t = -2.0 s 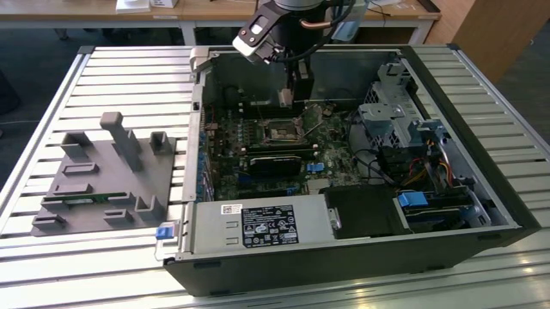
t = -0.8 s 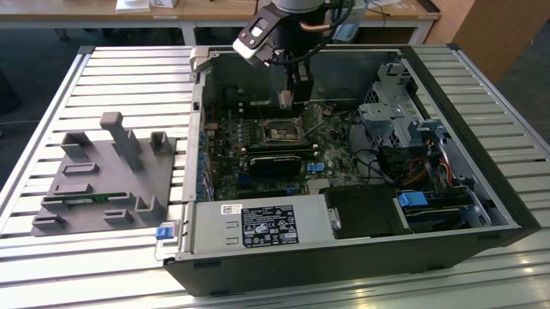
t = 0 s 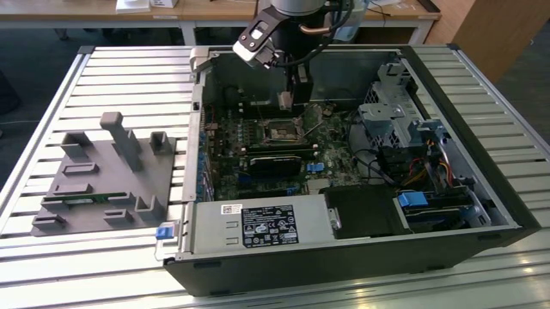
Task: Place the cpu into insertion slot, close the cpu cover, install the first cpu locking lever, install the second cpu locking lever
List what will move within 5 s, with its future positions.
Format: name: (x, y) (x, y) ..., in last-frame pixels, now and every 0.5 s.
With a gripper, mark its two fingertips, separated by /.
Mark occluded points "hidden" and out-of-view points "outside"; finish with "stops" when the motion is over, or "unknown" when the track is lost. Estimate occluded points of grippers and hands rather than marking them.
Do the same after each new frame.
silver CPU chip: (286, 100) (286, 102) (286, 103) (286, 104) (285, 106) (285, 107) (285, 109) (285, 110) stops
gripper: (296, 119)/(292, 102) (296, 122)/(292, 104) (295, 123)/(291, 106) (295, 124)/(291, 107) (295, 125)/(291, 108) (295, 126)/(291, 109) (295, 127)/(291, 110) stops

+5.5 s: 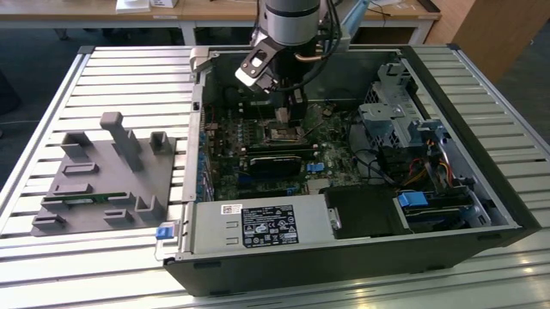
silver CPU chip: (283, 115) (282, 116) (282, 117) (281, 119) (281, 120) (279, 123) (279, 125) stops
gripper: (292, 132)/(288, 116) (292, 134)/(288, 118) (292, 135)/(288, 119) (291, 135)/(287, 119) (289, 135)/(285, 120) (288, 138)/(284, 122) (287, 140)/(283, 125) stops

